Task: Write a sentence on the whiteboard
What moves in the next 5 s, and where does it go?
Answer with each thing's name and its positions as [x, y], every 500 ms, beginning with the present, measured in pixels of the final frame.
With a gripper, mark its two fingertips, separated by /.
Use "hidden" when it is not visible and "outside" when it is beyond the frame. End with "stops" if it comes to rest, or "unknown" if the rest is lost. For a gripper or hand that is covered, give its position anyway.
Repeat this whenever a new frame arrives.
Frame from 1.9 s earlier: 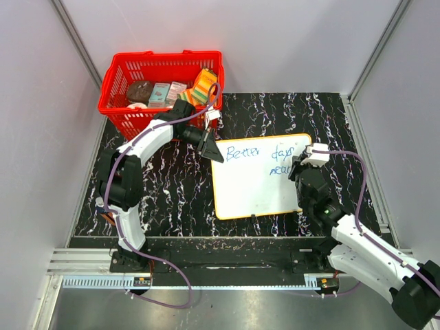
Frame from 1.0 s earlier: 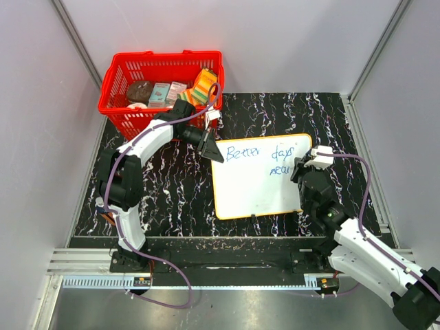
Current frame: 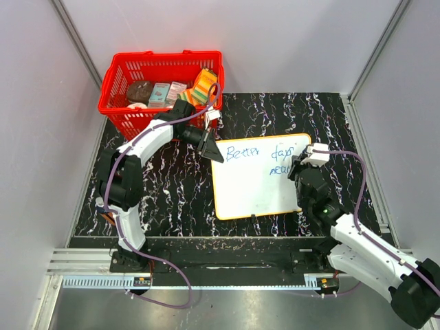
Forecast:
blue and white marker: [300, 158] [301, 158] [303, 158] [312, 156] [319, 155] [321, 156] [321, 157] [319, 158] [314, 159] [273, 156] [212, 168]
robot's left gripper: [224, 161]/[224, 161] [224, 161]/[224, 161] [224, 161]/[224, 161] [224, 161]/[224, 161] [224, 161]/[224, 161] [227, 159]/[227, 159] [219, 155]/[224, 161] [211, 148]/[220, 159] [187, 132]/[201, 146] [177, 125]/[193, 142] [154, 113]/[178, 131]
robot's right gripper: [297, 157]/[297, 157] [299, 156]/[299, 156] [301, 157]/[301, 157] [305, 157]/[305, 157] [315, 152]/[315, 153] [313, 155]/[314, 155] [314, 156]/[314, 156] [314, 157]/[315, 157] [307, 159]/[307, 159] [268, 158]/[268, 158] [207, 176]/[208, 176]

